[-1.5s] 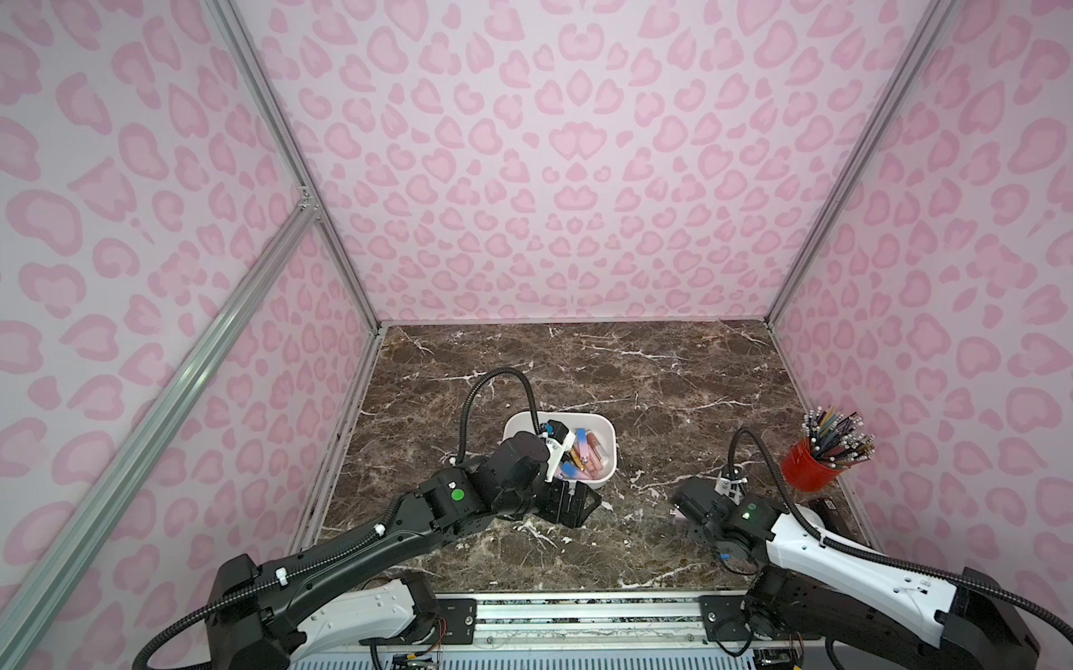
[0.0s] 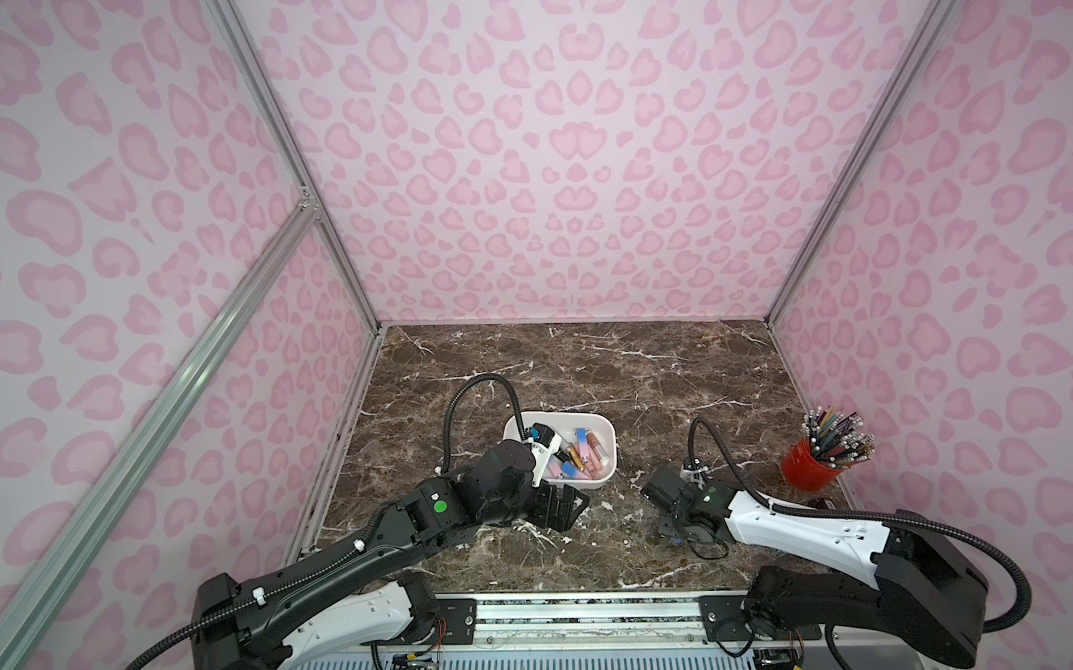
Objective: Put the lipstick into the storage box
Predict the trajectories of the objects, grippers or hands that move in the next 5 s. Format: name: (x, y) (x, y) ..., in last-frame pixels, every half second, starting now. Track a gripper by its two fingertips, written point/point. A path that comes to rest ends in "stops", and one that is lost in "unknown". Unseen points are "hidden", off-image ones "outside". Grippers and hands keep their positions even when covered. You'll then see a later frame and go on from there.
pink and blue lipstick: hidden hidden (649, 494) (649, 494) (649, 494) hidden hidden hidden hidden hidden (577, 446)
robot's left gripper: (549, 486)/(588, 502) (546, 484)/(585, 500) (512, 498)/(553, 511) (491, 507)/(532, 516) (511, 503)/(553, 512) (545, 491)/(586, 503) (545, 491)/(585, 502) (545, 486)/(586, 498) (529, 488)/(570, 500) (516, 491)/(558, 502) (557, 472)/(598, 487)
robot's right gripper: (669, 521)/(687, 525) (666, 506)/(675, 508) (619, 451)/(627, 451) (548, 442)/(563, 439) (601, 451)/(619, 446) (647, 491)/(666, 486) (641, 498)/(654, 495) (645, 485)/(653, 483) (600, 441)/(608, 439) (568, 447)/(585, 442) (670, 465)/(696, 466)

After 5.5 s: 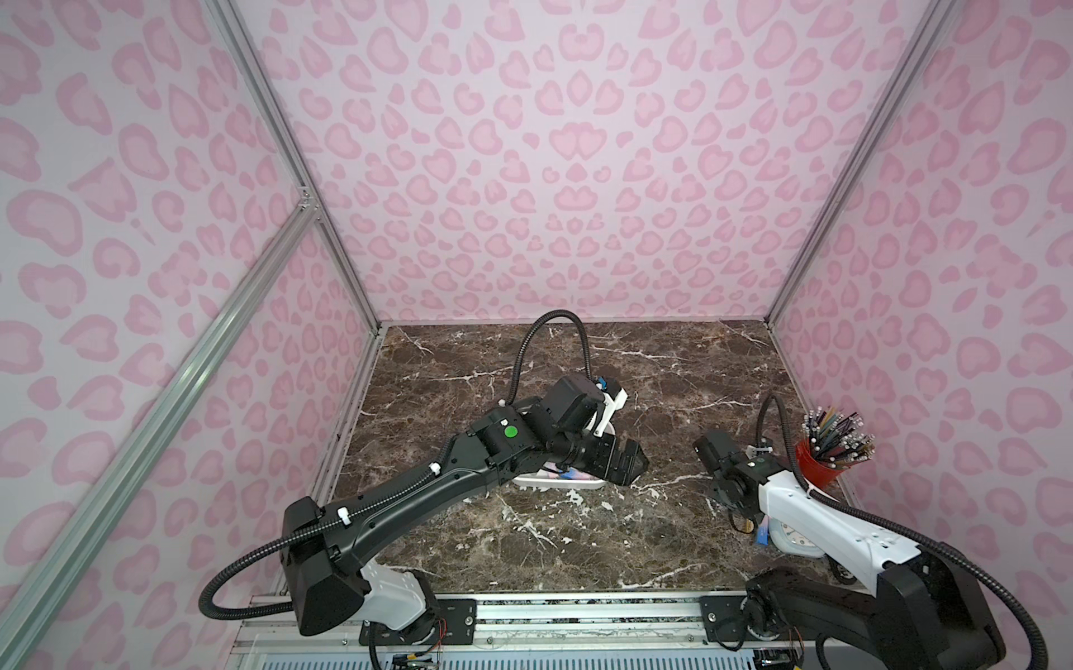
gold lipstick: (751, 516) (744, 512) (738, 508) (731, 504) (724, 503) (724, 502) (724, 501) hidden hidden hidden hidden
robot's left gripper: (606, 451)/(648, 466) (640, 443)/(687, 455) (651, 436)/(700, 449) (628, 444)/(674, 461) (595, 442)/(636, 456) (571, 453)/(609, 466) (552, 452)/(589, 460) (544, 453)/(581, 460) (541, 450)/(578, 456) (537, 444)/(575, 449) (532, 446)/(570, 453)
robot's right gripper: (727, 489)/(754, 504) (735, 503)/(763, 522) (733, 504)/(759, 526) (743, 515)/(770, 540) (748, 521)/(772, 546) (738, 523)/(761, 547) (728, 502)/(751, 523) (718, 503)/(737, 519) (713, 499)/(725, 509) (706, 489)/(715, 495) (665, 448)/(675, 452)

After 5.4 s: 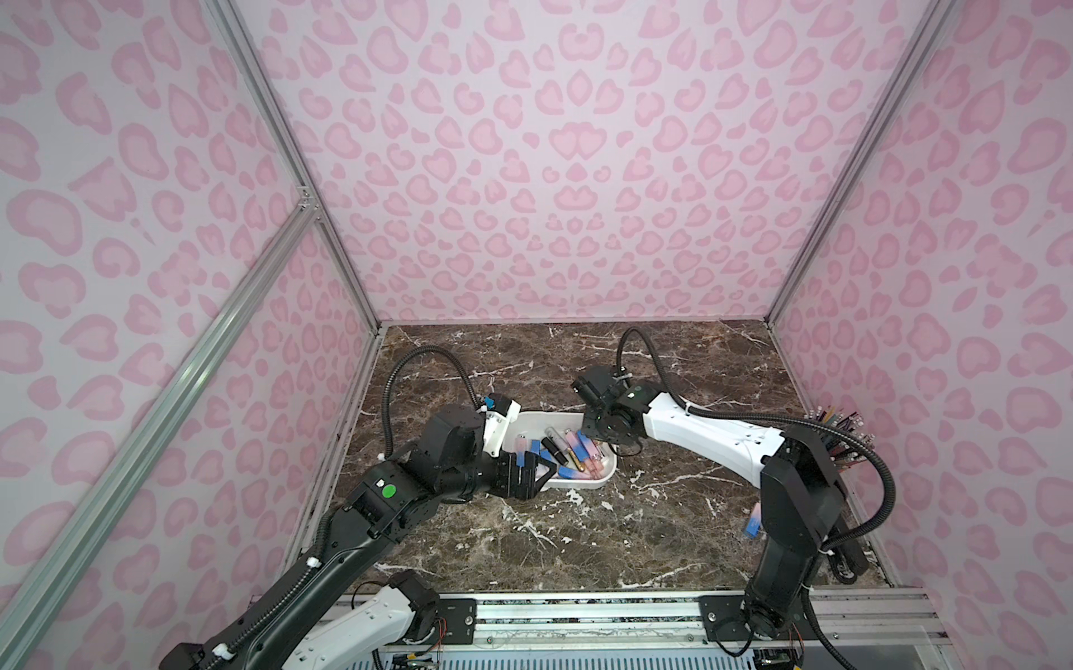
robot's left gripper: (517, 460)/(555, 469) (501, 478)/(539, 488) (526, 469)/(562, 477) (589, 449)/(624, 461) (617, 433)/(655, 444) (610, 400)/(648, 406) (546, 352)/(567, 330) (579, 324)/(613, 315) (591, 363)/(627, 362) (600, 384)/(637, 388) (590, 404)/(628, 410)
robot's right gripper: (595, 427)/(604, 429) (558, 446)/(574, 447) (643, 454)/(666, 458) (728, 500)/(756, 516) (739, 515)/(764, 536) (739, 518)/(762, 536) (727, 514)/(752, 530) (741, 519)/(769, 536) (750, 516)/(778, 534) (765, 521)/(795, 540) (754, 515)/(783, 531)

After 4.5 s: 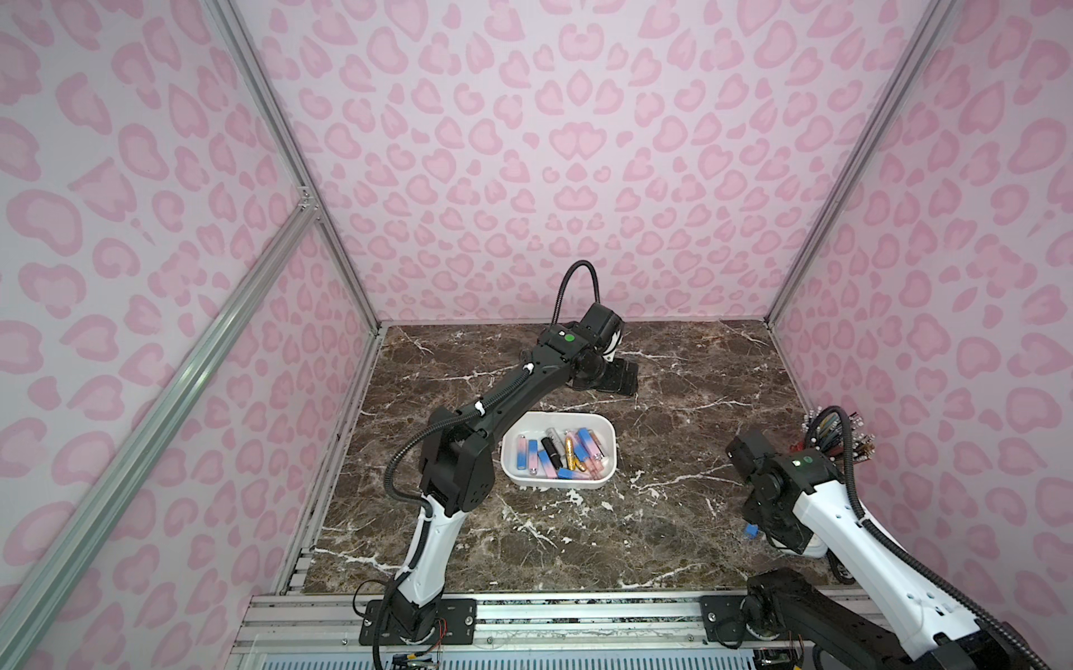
pink and blue lipstick: (754, 519) (754, 519) (754, 519) (753, 517) (747, 508) (746, 503) stops
robot's left gripper: (600, 384)/(637, 388) (590, 404)/(628, 410) (595, 399)/(633, 405) (601, 393)/(639, 399) (599, 392)/(636, 400) (583, 396)/(621, 403) (560, 402)/(598, 408) (550, 405)/(588, 410) (556, 408)/(593, 412) (563, 411)/(600, 418) (608, 426)/(638, 438)
robot's right gripper: (765, 521)/(795, 540) (754, 515)/(783, 531) (742, 512)/(769, 529) (735, 515)/(760, 532) (736, 505)/(752, 516) (741, 498)/(753, 505) (720, 458)/(731, 462) (718, 468)/(739, 475) (737, 495)/(759, 504) (732, 498)/(752, 507) (731, 497)/(748, 504)

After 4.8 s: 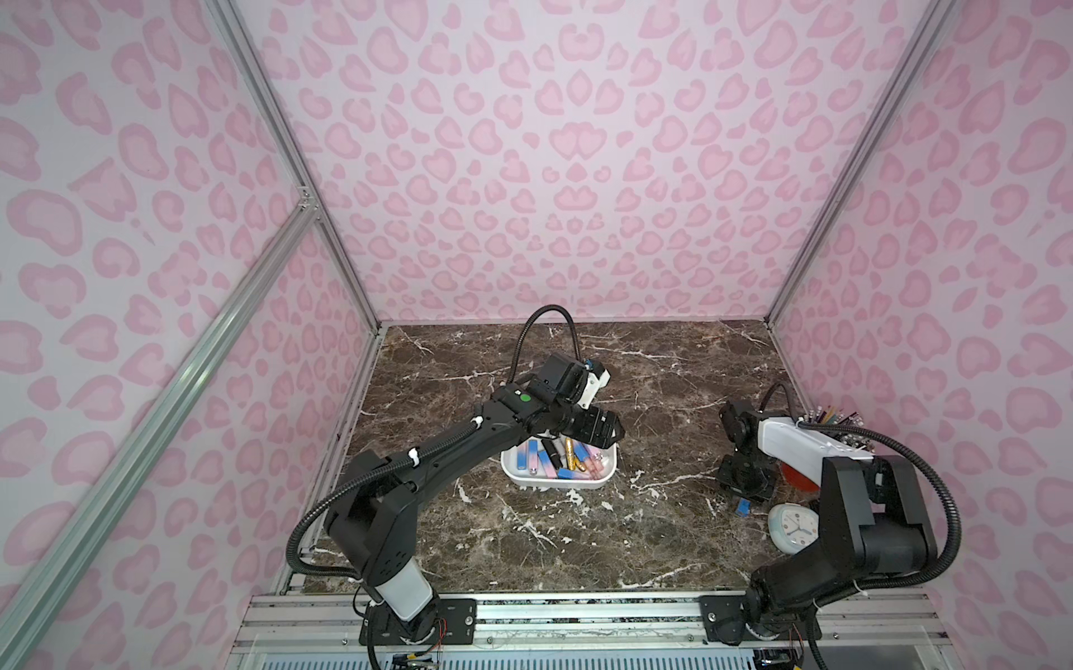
pink and blue lipstick: (746, 497) (739, 495) (727, 480) (707, 455) (668, 428) (612, 420) (594, 434) (581, 449) (573, 457) stops
robot's left gripper: (591, 424)/(624, 435) (612, 431)/(641, 446) (605, 429)/(635, 445) (578, 412)/(612, 428) (535, 404)/(573, 415) (504, 410)/(545, 416) (477, 420)/(521, 422) (472, 424)/(518, 426) (474, 418)/(520, 420) (478, 429)/(521, 429) (522, 441)/(564, 449)
robot's right gripper: (732, 497)/(750, 505) (730, 496)/(741, 500) (720, 480)/(728, 483) (706, 457)/(714, 460) (665, 425)/(673, 426) (604, 419)/(612, 418) (577, 452)/(585, 450) (572, 428)/(591, 424) (653, 434)/(678, 435) (669, 456)/(715, 460) (691, 454)/(737, 466)

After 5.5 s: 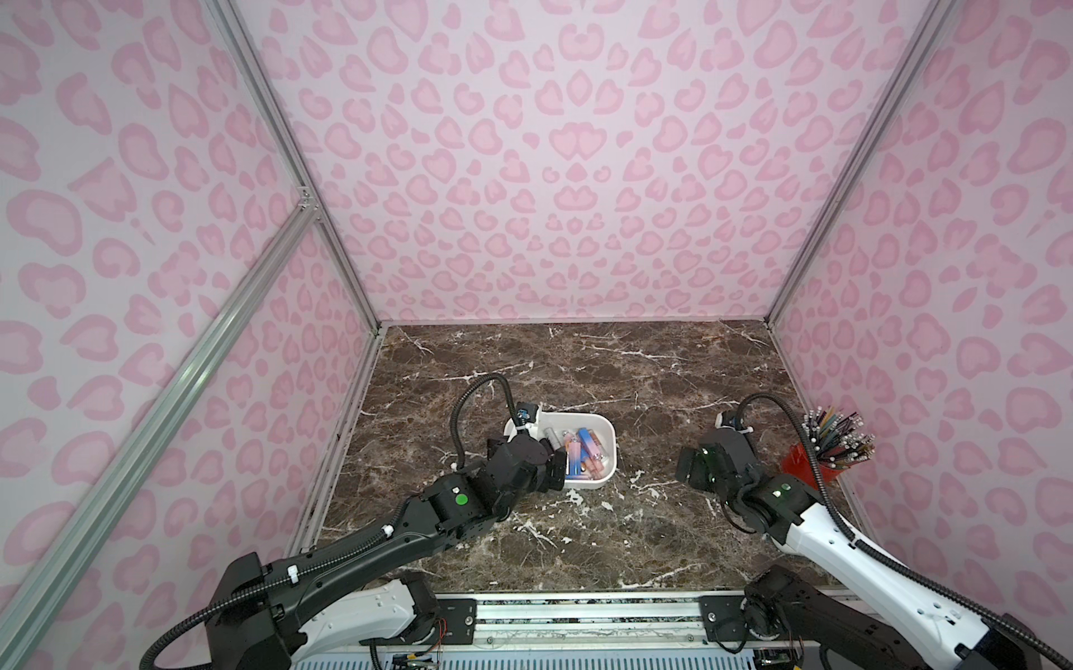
robot's left gripper: (517, 438)/(564, 449) (463, 424)/(509, 422) (414, 428)/(460, 414) (394, 429)/(437, 415) (391, 421)/(434, 408) stops
robot's right gripper: (680, 456)/(726, 465) (614, 428)/(655, 423) (634, 419)/(676, 413) (709, 408)/(755, 413) stops

